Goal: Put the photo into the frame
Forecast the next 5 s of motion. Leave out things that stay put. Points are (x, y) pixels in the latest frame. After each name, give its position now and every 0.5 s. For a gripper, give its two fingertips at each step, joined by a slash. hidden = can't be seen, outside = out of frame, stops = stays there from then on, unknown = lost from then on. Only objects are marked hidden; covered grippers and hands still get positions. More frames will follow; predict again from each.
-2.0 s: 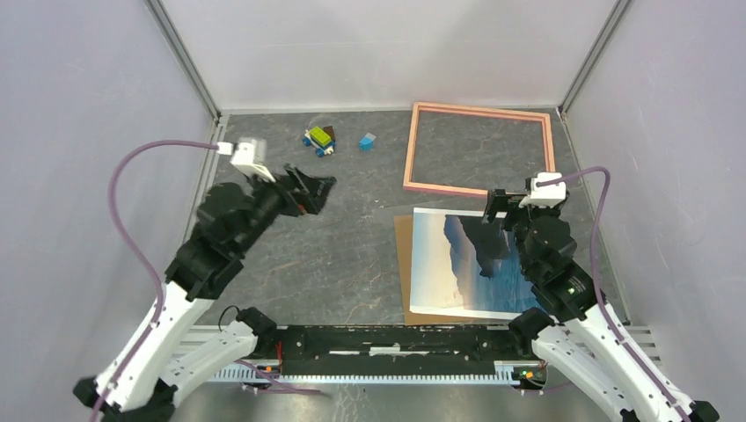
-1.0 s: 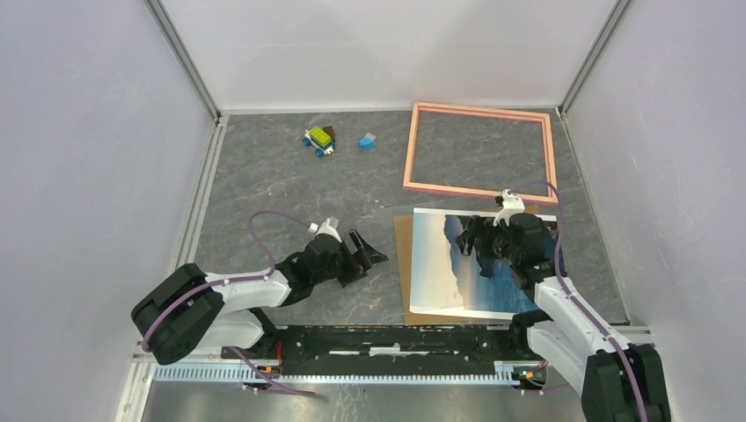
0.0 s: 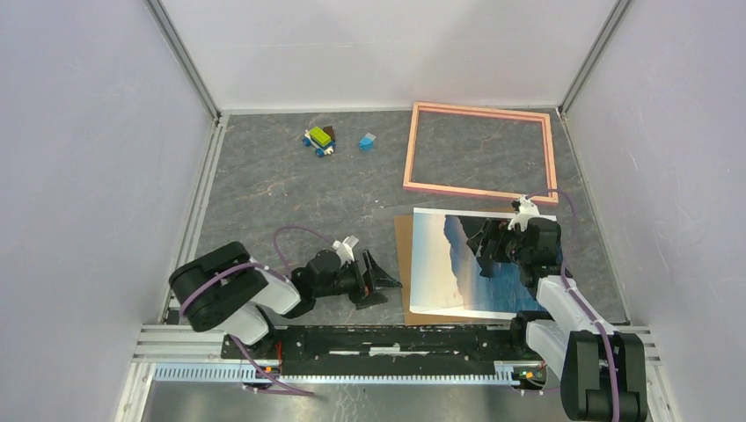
clear sheet: (469, 262) (456, 250) (441, 236) (419, 221) (413, 226) (414, 217) (417, 192) (421, 179) stops
robot's left gripper: (387, 298)/(401, 285) (394, 297)/(399, 290) (401, 279)/(401, 279) (364, 249)/(364, 249) (347, 252)/(347, 252) (347, 251)/(347, 251) (359, 207)/(359, 207) (365, 192)/(365, 192) (367, 189)/(367, 189) (367, 192)/(367, 192) (367, 197)/(367, 197)
robot's right gripper: (468, 241)/(493, 244) (466, 241)/(490, 243) (473, 238)/(500, 240) (484, 224)/(514, 225) (469, 226)/(495, 227) (477, 208)/(496, 212) (482, 192)/(504, 196) (490, 204)/(506, 217) (468, 213)/(476, 231) (454, 204)/(457, 224) (438, 208)/(437, 227)

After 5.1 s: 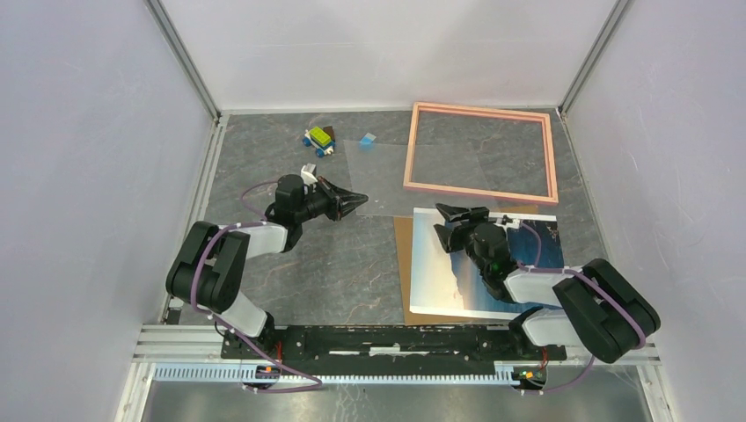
clear sheet: (417, 180) (419, 185) (420, 188) (419, 191) (417, 194) (418, 191) (425, 179) (432, 168) (450, 156) (460, 151) (471, 145)
robot's left gripper: (367, 197)/(367, 197) (365, 202)/(365, 202) (365, 208)/(365, 208) (363, 210)/(363, 210) (359, 216)/(359, 216) (361, 215)/(361, 215) (359, 218)/(361, 216) (339, 216)/(358, 205) (336, 209)/(359, 204) (333, 210)/(360, 209) (330, 220)/(357, 219)
robot's right gripper: (438, 204)/(436, 223) (467, 199)/(476, 218) (473, 196)/(484, 208) (473, 196)/(481, 205) (465, 196)/(472, 205) (463, 195)/(467, 202) (466, 203)/(466, 203) (485, 180)/(485, 180) (506, 147)/(506, 147) (515, 135)/(515, 135) (522, 120)/(522, 120)

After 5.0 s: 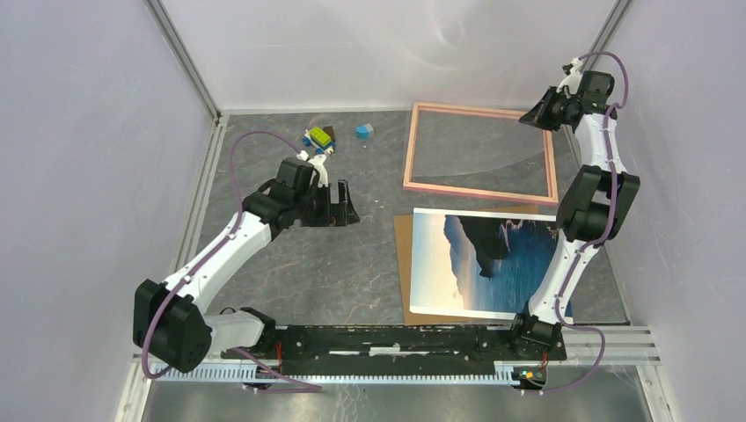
robot's right gripper: (523, 120)/(523, 120) (526, 127)/(526, 127) (524, 142)/(524, 142) (527, 139)/(527, 139) (529, 135)/(529, 135) (532, 135)/(532, 135) (532, 137)/(532, 137) (526, 139)/(527, 139) (522, 138)/(529, 142) (525, 133)/(538, 140) (520, 137)/(535, 143)

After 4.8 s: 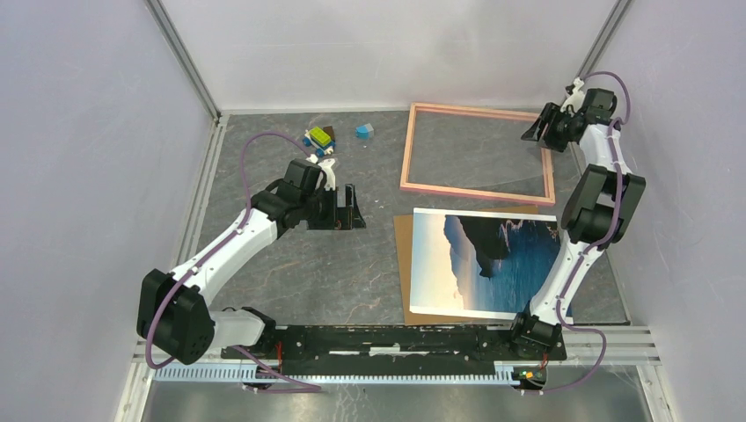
robot's left gripper: (338, 225)/(364, 225) (338, 225)/(364, 225) (338, 225)/(364, 225) (339, 226)/(365, 226) (339, 226)/(366, 226) (357, 238)/(380, 238) (395, 261)/(419, 259) (404, 209)/(431, 208) (409, 210)/(436, 209) (420, 212)/(443, 207) (427, 217)/(434, 214)
robot's right gripper: (523, 137)/(537, 143) (519, 138)/(539, 146) (517, 136)/(543, 144) (525, 137)/(553, 144) (517, 142)/(548, 144) (439, 228)/(466, 218) (469, 256)/(501, 257) (472, 260)/(504, 261) (469, 256)/(501, 257) stops

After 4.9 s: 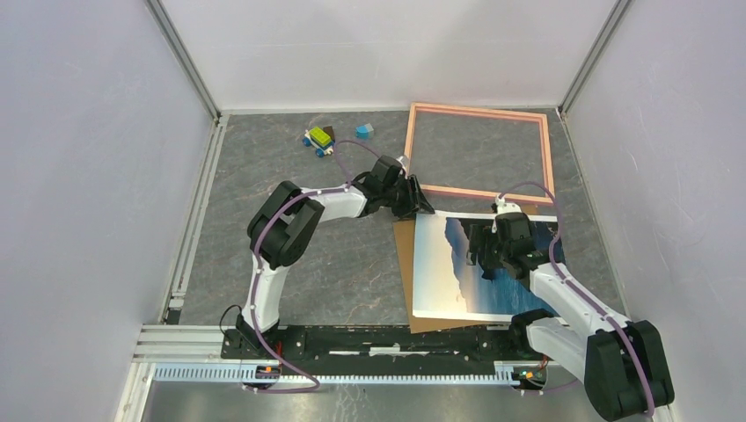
seascape photo: (490, 266) (490, 265) (487, 265) (485, 265) (481, 252) (473, 218) (466, 184) (467, 159) (474, 151) stops
robot's left gripper: (425, 216)/(434, 212) (427, 215)/(427, 215) (424, 213)/(424, 213) (423, 212)/(423, 212) (399, 206)/(420, 194) (282, 153)/(312, 142) (304, 175)/(334, 167) (325, 189)/(353, 183) (329, 193)/(358, 188) stops
robot's right gripper: (468, 255)/(498, 256) (446, 253)/(478, 245) (403, 258)/(431, 248) (419, 259)/(430, 254) (427, 252)/(427, 252) (380, 167)/(380, 167) (493, 104)/(493, 104) (528, 136)/(528, 136) (534, 137)/(534, 137) (537, 137)/(537, 137) (530, 148)/(530, 148)

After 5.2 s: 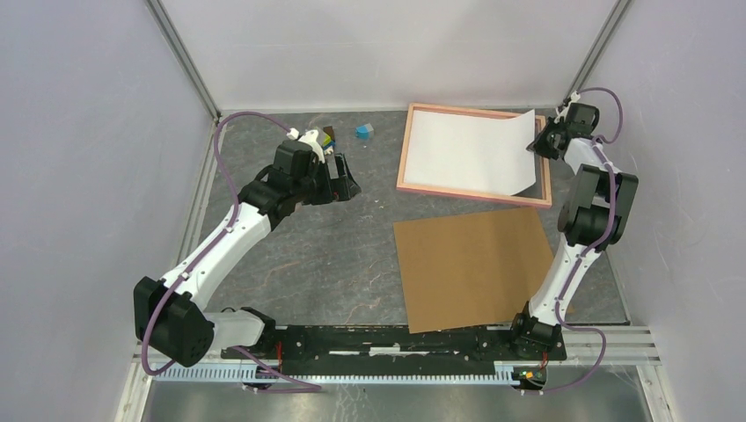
brown backing board: (477, 268) (477, 268) (477, 268) (477, 268) (477, 268) (475, 267) (469, 261) (460, 250) (443, 241) (414, 236) (395, 232)
robot's left gripper: (330, 193)/(359, 189) (332, 195)/(360, 191) (357, 234)/(381, 229) (384, 278)/(407, 270) (389, 277)/(412, 267) (400, 272)/(419, 259) (394, 266)/(409, 254) (402, 240)/(410, 232) (392, 232)/(393, 232) (358, 219)/(358, 219) (339, 217)/(339, 217)
robot's right gripper: (529, 148)/(529, 148) (529, 131)/(550, 140) (508, 188)/(536, 196) (523, 233)/(553, 247) (532, 236)/(558, 254) (524, 231)/(549, 246) (513, 229)/(537, 241) (498, 229)/(519, 242) (485, 231)/(511, 239) (389, 262)/(411, 231) (369, 298)/(391, 269)

